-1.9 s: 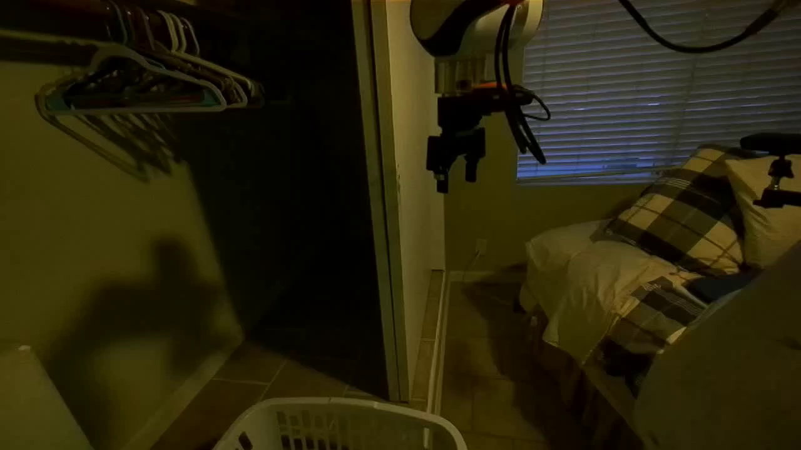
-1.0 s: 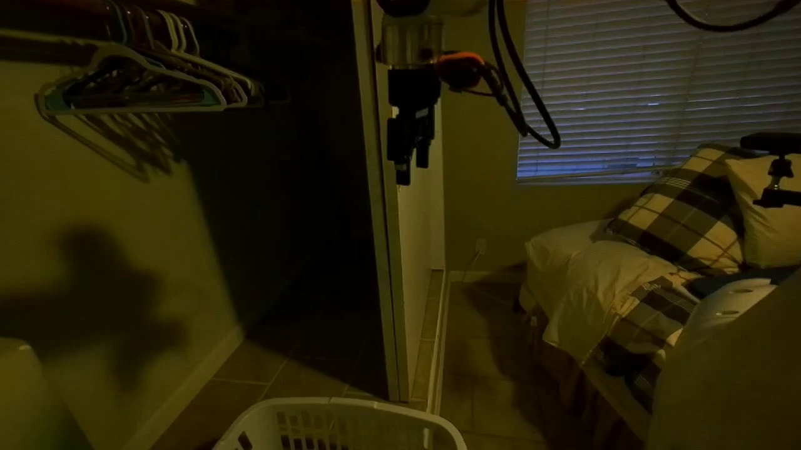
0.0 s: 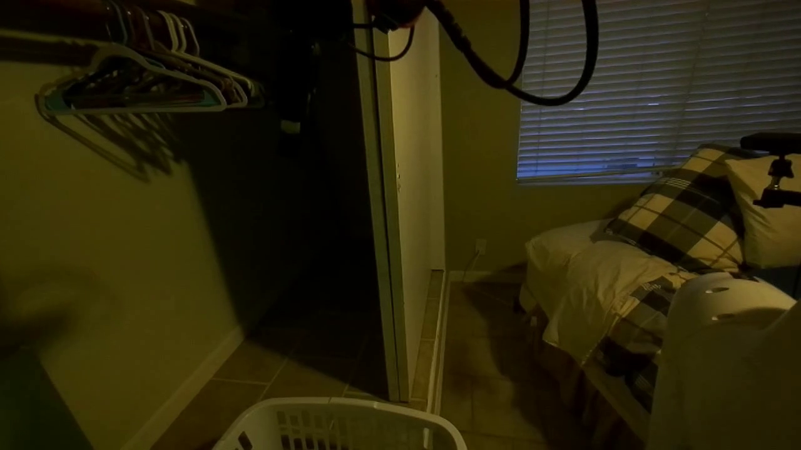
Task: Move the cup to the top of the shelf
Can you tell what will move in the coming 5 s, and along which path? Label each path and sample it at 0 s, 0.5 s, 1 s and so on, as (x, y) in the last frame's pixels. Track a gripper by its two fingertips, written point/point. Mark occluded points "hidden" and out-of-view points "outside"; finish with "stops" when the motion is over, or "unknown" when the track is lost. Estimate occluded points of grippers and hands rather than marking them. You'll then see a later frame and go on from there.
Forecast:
gripper: (301, 139)/(292, 157) (271, 138)/(260, 156) (85, 108)/(30, 121) outside outside outside outside outside outside outside outside

